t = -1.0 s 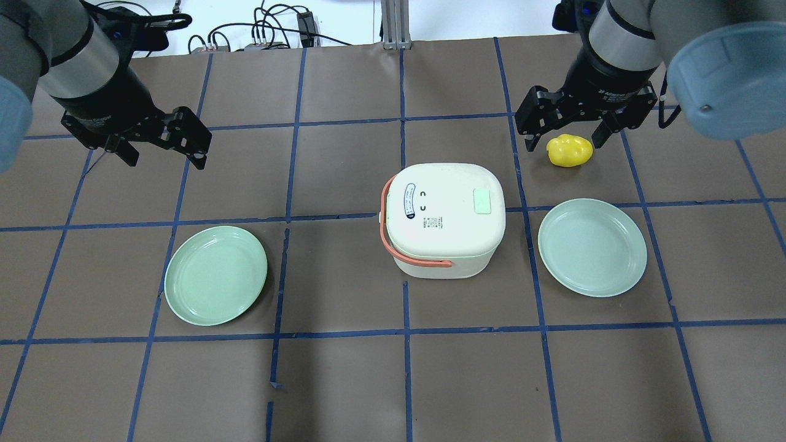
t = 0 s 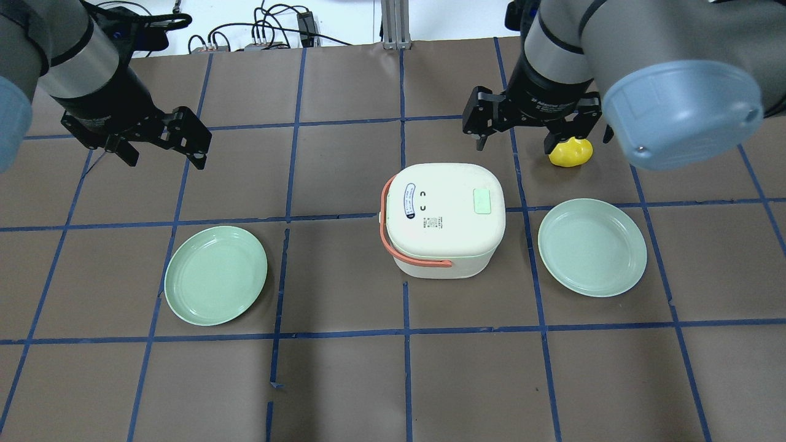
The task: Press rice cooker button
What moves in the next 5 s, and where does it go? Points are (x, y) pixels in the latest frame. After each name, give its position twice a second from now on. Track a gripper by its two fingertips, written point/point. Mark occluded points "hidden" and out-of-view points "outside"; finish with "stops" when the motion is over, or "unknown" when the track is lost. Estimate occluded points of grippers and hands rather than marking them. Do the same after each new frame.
robot's right gripper: (483, 144)/(547, 148) (478, 178)/(509, 179) (492, 201)/(492, 201) (489, 197)/(490, 197) (487, 192)/(487, 192) (482, 196)/(482, 196) stops

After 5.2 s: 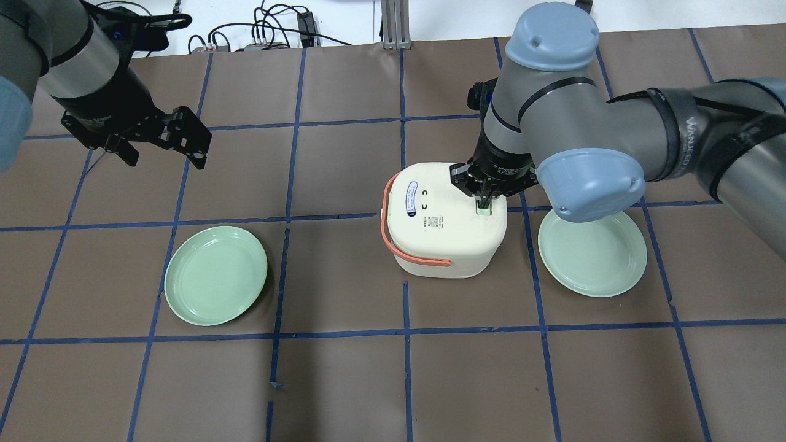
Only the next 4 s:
robot's right gripper: (483, 202)/(484, 202) (479, 186)/(492, 186) (488, 124)/(550, 125) (534, 113)/(600, 112) (536, 117)/(601, 115) stops

